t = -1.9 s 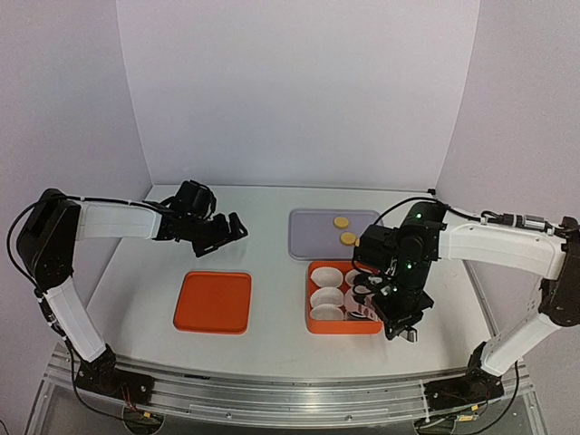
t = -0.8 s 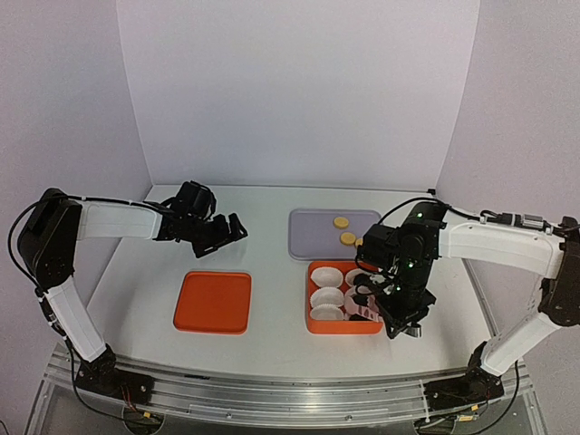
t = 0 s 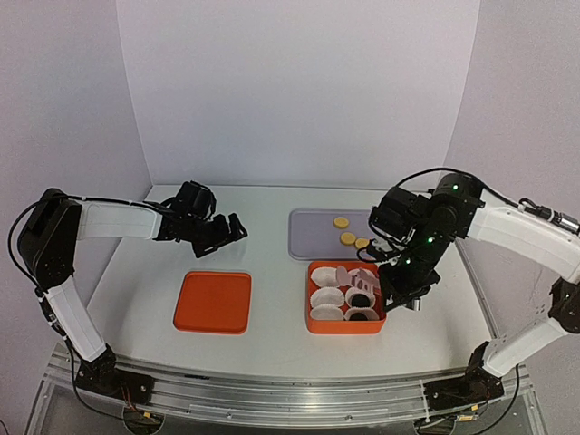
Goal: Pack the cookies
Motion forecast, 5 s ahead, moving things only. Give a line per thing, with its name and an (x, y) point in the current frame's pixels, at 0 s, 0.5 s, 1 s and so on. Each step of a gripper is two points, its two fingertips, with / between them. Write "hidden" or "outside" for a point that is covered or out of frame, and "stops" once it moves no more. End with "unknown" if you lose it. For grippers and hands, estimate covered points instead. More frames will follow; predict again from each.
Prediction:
pink-tipped metal tongs: (373, 286) (384, 234) (385, 234) (381, 246) (377, 247) (377, 247) (378, 247) (370, 245) (353, 241) (348, 266) (351, 275)
yellow round cookie: (362, 244) (362, 244) (362, 244) (362, 244) (362, 244) (362, 243) (362, 242) (351, 237) (327, 228) (321, 256) (323, 264)
robot's left gripper: (217, 247)/(245, 234) (217, 246)/(245, 233) (218, 241)/(246, 228) (219, 237)/(247, 224) (219, 237)/(247, 224) (218, 237)/(247, 224) (215, 241)/(244, 228) (214, 239)/(243, 226) (212, 239)/(241, 225) (209, 237)/(238, 223) (206, 241)/(235, 226)
robot's right gripper: (384, 308)/(394, 304) (389, 242)/(399, 238) (399, 249)/(408, 243) (394, 261)/(403, 254) (393, 261)/(401, 254) (392, 262)/(401, 256) (394, 263)/(400, 258) (397, 255)/(402, 252) (375, 255)/(379, 251) (374, 290)/(378, 286) (372, 292)/(376, 289)

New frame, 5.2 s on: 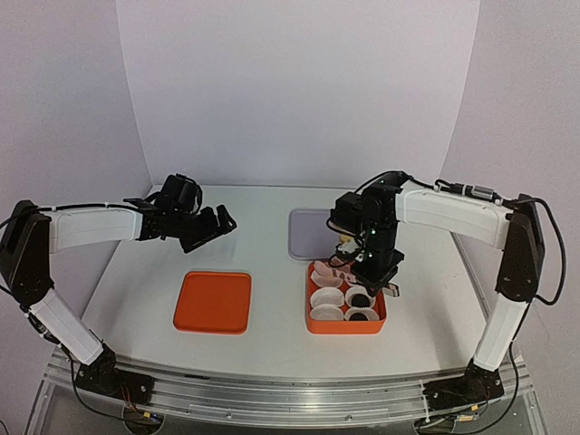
pink-tipped metal tongs: (352, 277) (349, 281) (348, 282) (346, 280) (346, 280) (346, 280) (346, 281) (347, 279) (347, 280) (346, 279) (356, 258)
yellow round cookie: (324, 267) (322, 274) (322, 276) (324, 277) stops
robot's right gripper: (372, 294)/(376, 290) (371, 296)/(375, 292) (371, 297)/(375, 293) (369, 297)/(375, 291) (369, 297)/(375, 290) (367, 298)/(375, 291) (367, 298)/(375, 291) (367, 299)/(375, 292) (365, 302)/(374, 296) (365, 297)/(374, 290) (375, 260)/(385, 253)

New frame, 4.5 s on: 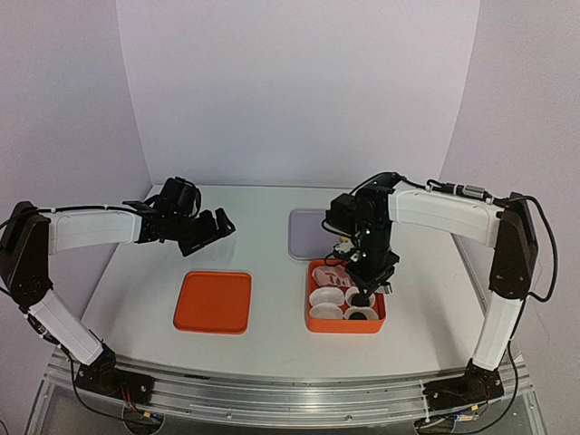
pink-tipped metal tongs: (346, 279) (356, 258) (365, 240) (360, 242) (359, 241) (359, 241) (360, 242) (364, 238) (363, 254) (358, 286) (356, 293)
yellow round cookie: (348, 238) (348, 238) (348, 238) (348, 238) (346, 236) (346, 235) (344, 233) (347, 227) (337, 242) (326, 278) (325, 288)
robot's right gripper: (365, 297)/(374, 290) (375, 260)/(385, 253) (376, 258)/(386, 252) (373, 257)/(382, 251) (373, 256)/(382, 251) (374, 257)/(382, 251) (374, 258)/(381, 254) (378, 255)/(382, 252) (376, 274)/(380, 271) (377, 304)/(381, 301) (377, 312)/(381, 308)

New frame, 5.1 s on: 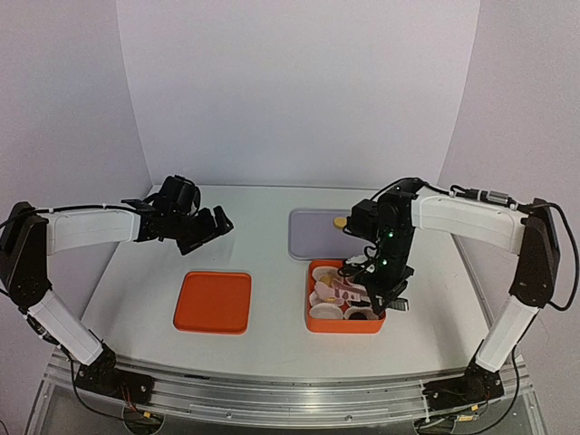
pink-tipped metal tongs: (356, 295) (353, 292) (350, 291) (353, 294) (353, 295) (353, 296) (353, 298) (352, 299) (351, 297) (351, 294) (355, 264)
robot's right gripper: (377, 312)/(381, 309) (372, 309)/(376, 306) (369, 307)/(373, 304) (373, 309)/(377, 306) (374, 309)/(378, 305) (375, 311)/(379, 307) (374, 313)/(378, 309) (375, 315)/(378, 311) (372, 314)/(378, 308) (369, 311)/(376, 303) (375, 295)/(382, 288)

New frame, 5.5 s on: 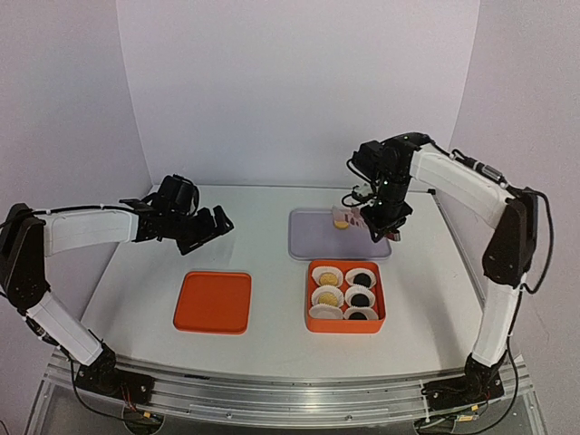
pink-tipped metal tongs: (362, 221) (358, 230) (355, 230) (353, 229) (357, 233) (363, 239) (369, 244) (365, 281) (359, 297) (356, 305) (357, 310)
yellow round cookie: (341, 222) (341, 222) (341, 221) (340, 220) (341, 223) (343, 227) (345, 232) (333, 271) (323, 289) (320, 299) (322, 306)
robot's right gripper: (375, 240)/(383, 235) (371, 246)/(379, 241) (368, 247)/(377, 242) (366, 244)/(375, 240) (365, 246)/(372, 243) (366, 245)/(371, 243) (381, 253)/(386, 251) (389, 308)/(393, 305) (380, 319)/(383, 317) (379, 326)/(383, 324) (380, 329)/(383, 326)

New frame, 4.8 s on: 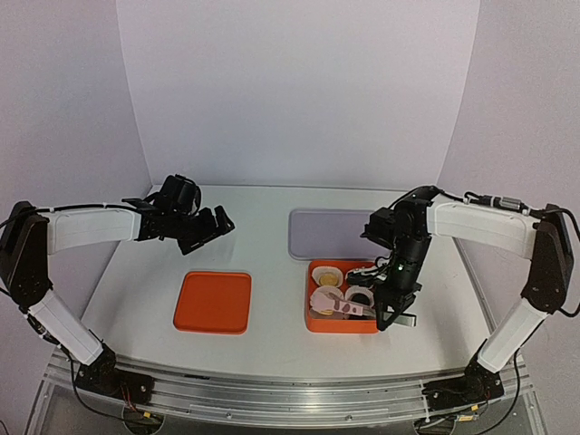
pink-tipped metal tongs: (357, 309) (357, 311) (357, 311) (358, 311) (356, 312) (356, 310) (360, 301) (367, 268) (369, 222) (400, 227) (411, 254)
yellow round cookie: (322, 304) (323, 307) (324, 307) (324, 308) (322, 310) (324, 314) stops
robot's left gripper: (203, 242)/(232, 227) (203, 242)/(232, 227) (203, 242)/(232, 227) (203, 242)/(232, 227) (203, 242)/(232, 227) (203, 242)/(232, 227) (203, 242)/(232, 227) (203, 242)/(232, 227) (198, 246)/(228, 231) (193, 254)/(223, 238) (174, 276)/(205, 260)
robot's right gripper: (380, 328)/(384, 326) (379, 330)/(383, 328) (380, 329)/(384, 327) (380, 330)/(384, 328) (378, 330)/(384, 326) (377, 328)/(383, 324) (380, 319)/(386, 314) (384, 283)/(390, 279) (378, 237)/(384, 235) (406, 245)/(413, 244) (419, 275)/(430, 274)

